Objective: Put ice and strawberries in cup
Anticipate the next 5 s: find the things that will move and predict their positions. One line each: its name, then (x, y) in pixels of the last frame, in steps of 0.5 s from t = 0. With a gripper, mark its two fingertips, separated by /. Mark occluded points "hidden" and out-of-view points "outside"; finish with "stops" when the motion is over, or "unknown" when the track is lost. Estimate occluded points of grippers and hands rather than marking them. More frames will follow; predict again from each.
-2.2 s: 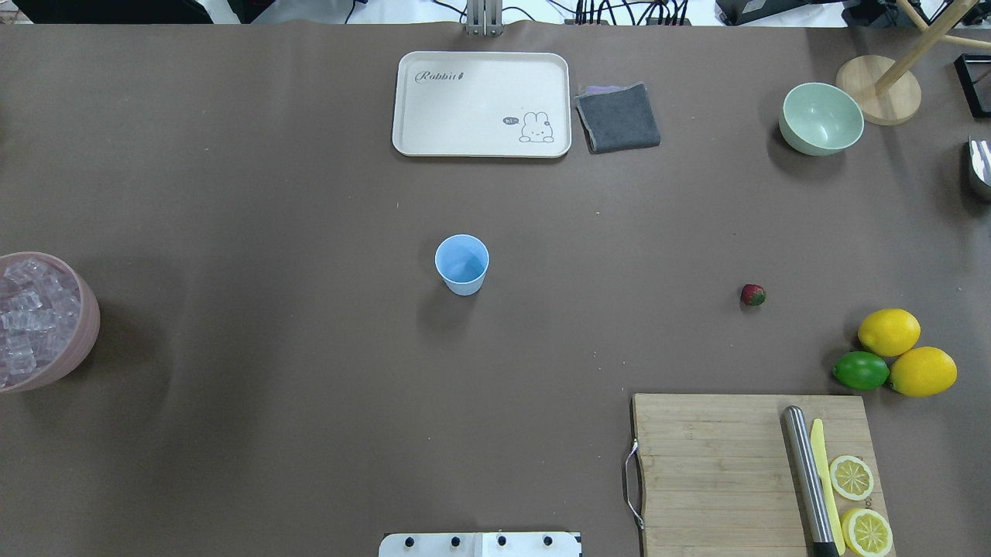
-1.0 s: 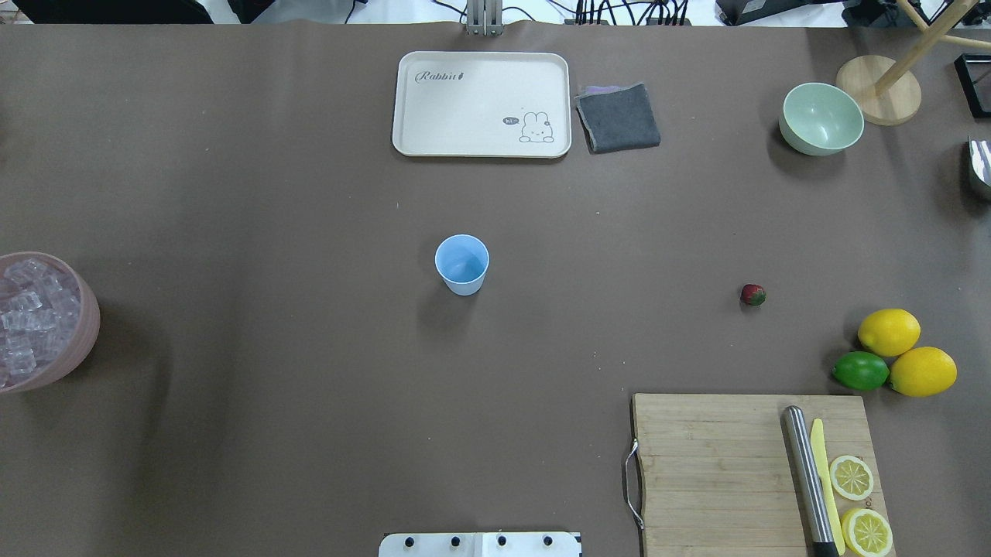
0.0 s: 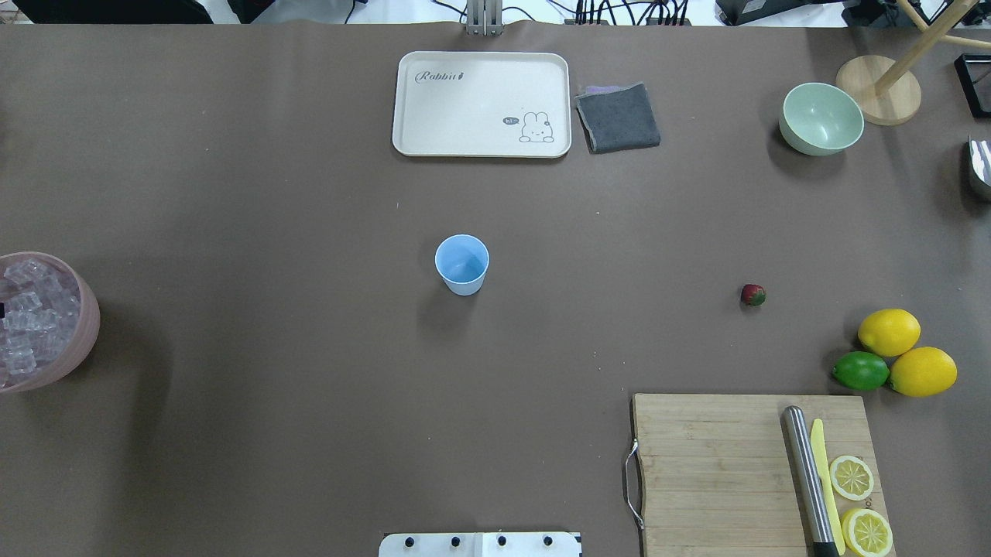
clear ice cube: hidden hidden hidden hidden hidden hidden hidden hidden (74, 258) (200, 252) (352, 244)
robot's left gripper: outside outside outside outside/(1, 331) outside outside outside outside (60, 251)/(77, 248) (228, 209)/(245, 206) (370, 230)/(387, 226)

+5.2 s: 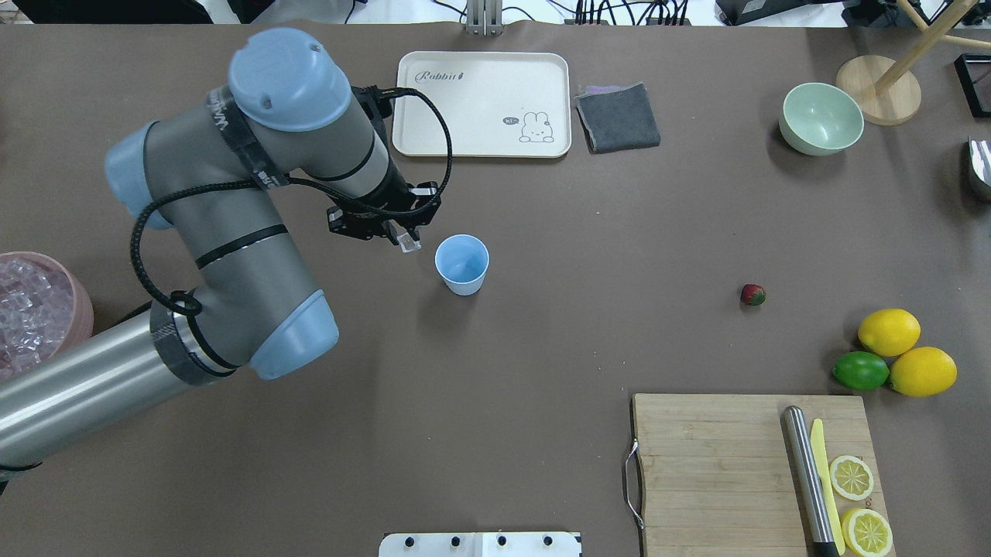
clear ice cube: (406, 241) (427, 252) (448, 262) (463, 271) stops
robot's left gripper: (398, 238)/(414, 234) (439, 236)/(454, 233) (449, 249)/(466, 245) (407, 232)/(462, 225) (310, 205)/(365, 217) (190, 169)/(242, 205) (87, 174)/(134, 219) outside/(27, 277) outside outside outside

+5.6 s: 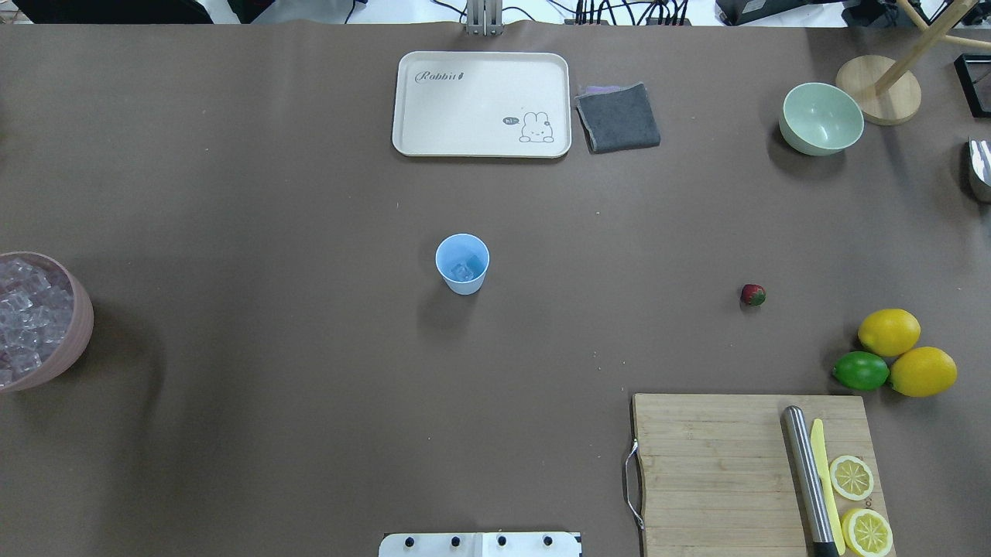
clear ice cube: hidden hidden hidden hidden hidden hidden (240, 227) (310, 247) (388, 266) (435, 270) (459, 272)
robot's left gripper: outside outside outside outside outside (60, 203)/(70, 214) (207, 211)/(219, 217) (328, 247)/(342, 249) (375, 267)/(390, 270) (426, 275)/(441, 276) (449, 259)/(464, 260)

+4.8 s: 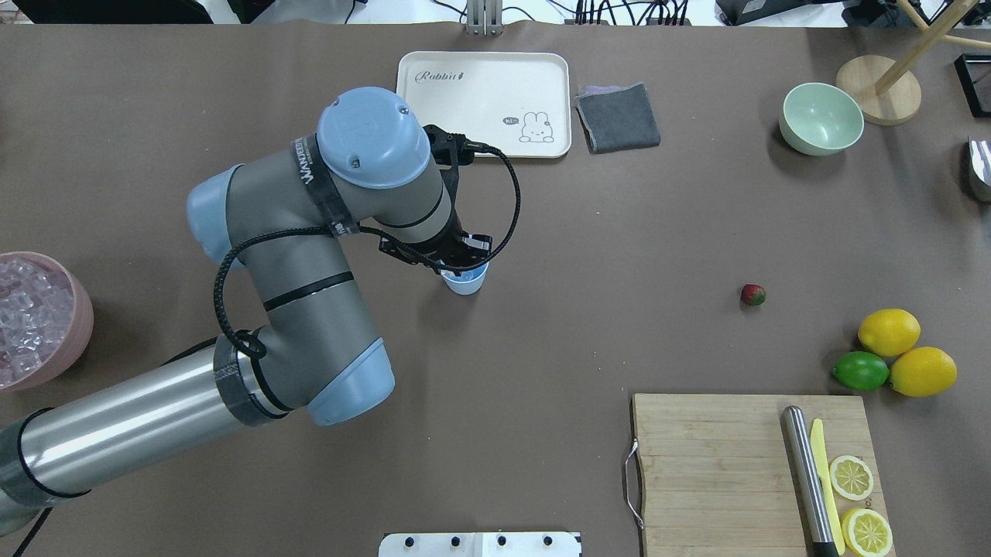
robot's left gripper: (445, 264)/(459, 266) (448, 258)/(466, 260) (390, 237)/(448, 244) (270, 222)/(326, 246) (102, 231)/(162, 262) outside outside outside/(3, 347) outside/(2, 374) outside/(12, 374) outside/(21, 375)

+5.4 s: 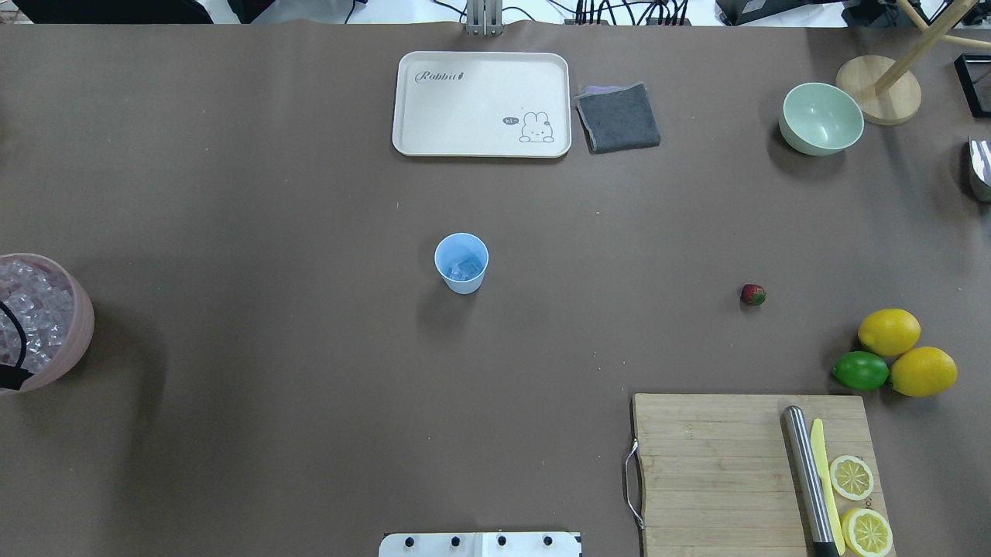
clear ice cube: hidden hidden hidden (56, 315) (197, 238) (352, 218) (441, 214) (460, 243) (461, 265) stops
robot's left gripper: outside/(29, 380) (3, 373)/(19, 377) (5, 374)/(21, 378) (50, 304)/(67, 307) (197, 208)/(217, 210) (378, 215)/(396, 213) (445, 221)/(462, 219) (450, 242)/(467, 240) (434, 245)/(486, 237) (362, 257)/(423, 253) (304, 254)/(372, 252)
robot's right gripper: outside outside outside outside outside outside outside outside (921, 225)/(980, 219) (805, 234)/(862, 225) (761, 261)/(815, 255)

